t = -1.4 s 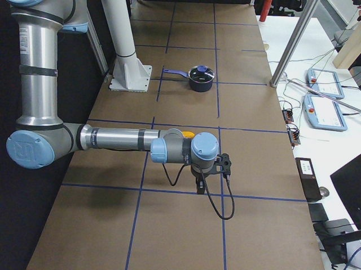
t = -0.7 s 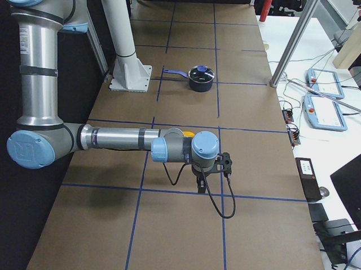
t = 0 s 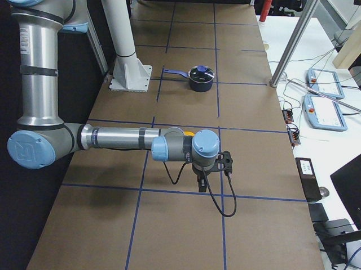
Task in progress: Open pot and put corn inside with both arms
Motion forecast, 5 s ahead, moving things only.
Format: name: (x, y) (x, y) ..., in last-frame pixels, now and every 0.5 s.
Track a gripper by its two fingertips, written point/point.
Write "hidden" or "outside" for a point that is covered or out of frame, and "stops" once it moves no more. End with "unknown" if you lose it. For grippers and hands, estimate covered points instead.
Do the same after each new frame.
robot's left gripper: outside outside/(202, 4) (199, 12)/(200, 17) (198, 23)/(199, 29) (202, 36)/(203, 44) (204, 49)/(206, 56) (202, 56)/(205, 63) (201, 61)/(203, 69) (200, 63)/(202, 71) stops
robot's right gripper: (200, 167)/(201, 187) (201, 166)/(202, 187) (201, 167)/(202, 187) (201, 167)/(202, 187) (202, 165)/(203, 185) (204, 165)/(205, 185) (206, 162)/(206, 182) stops

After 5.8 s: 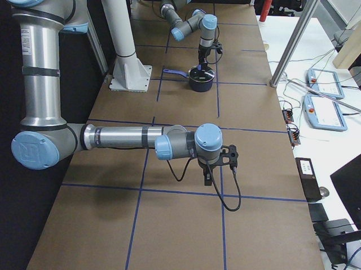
glass lid with blue knob: (201, 73) (201, 65) (200, 58) (200, 50) (199, 52) (200, 55) stops
robot's left gripper: (200, 67)/(202, 73) (201, 62)/(203, 67) (201, 50)/(203, 55) (199, 44)/(200, 48) (198, 46)/(199, 51) (199, 50)/(200, 55) (199, 51)/(200, 56) (199, 51)/(200, 56) (199, 50)/(200, 56) (200, 48)/(201, 55) (200, 45)/(201, 53)
robot's right gripper: (208, 160)/(208, 180) (208, 158)/(209, 178) (211, 140)/(210, 157) (211, 125)/(210, 141) (208, 119)/(206, 134) (206, 118)/(204, 132) (206, 118)/(204, 132) (205, 118)/(203, 132) (204, 119)/(202, 133) (198, 122)/(196, 135) (189, 124)/(188, 137)

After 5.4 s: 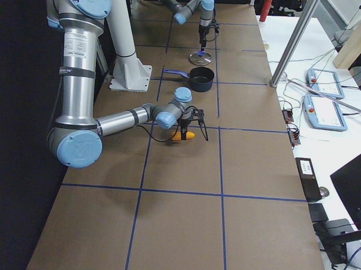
yellow corn cob: (183, 136) (183, 136) (183, 133) (184, 131) (185, 124) (189, 111) (195, 95) (200, 78) (202, 73) (200, 79) (199, 81)
robot's left gripper: (201, 43)/(202, 50) (200, 37)/(201, 44) (197, 32)/(198, 38) (199, 22)/(200, 29) (203, 13)/(202, 20) (207, 8)/(205, 14) (211, 2)/(209, 8) outside/(207, 4) outside/(204, 3) stops
robot's right gripper: (185, 127)/(184, 139) (183, 130)/(182, 142) (183, 134)/(182, 142) (183, 132)/(183, 137) (185, 122)/(185, 127) (195, 99)/(194, 104) (201, 77)/(200, 81) (203, 70)/(202, 74) (203, 70)/(202, 74) (204, 65)/(202, 73) (205, 64)/(203, 74)

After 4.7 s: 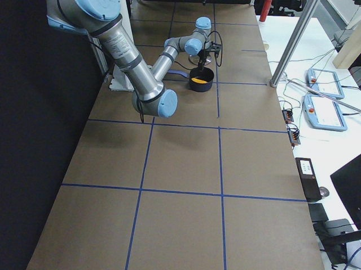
robot's left gripper: outside/(203, 4) outside/(203, 3) outside stops
robot's right gripper: (205, 63)/(201, 73) (206, 68)/(204, 78) (211, 82)/(211, 93) (218, 107)/(220, 119) (226, 133)/(230, 148) (223, 157)/(226, 176) (208, 171)/(208, 191) (203, 176)/(203, 196) stops

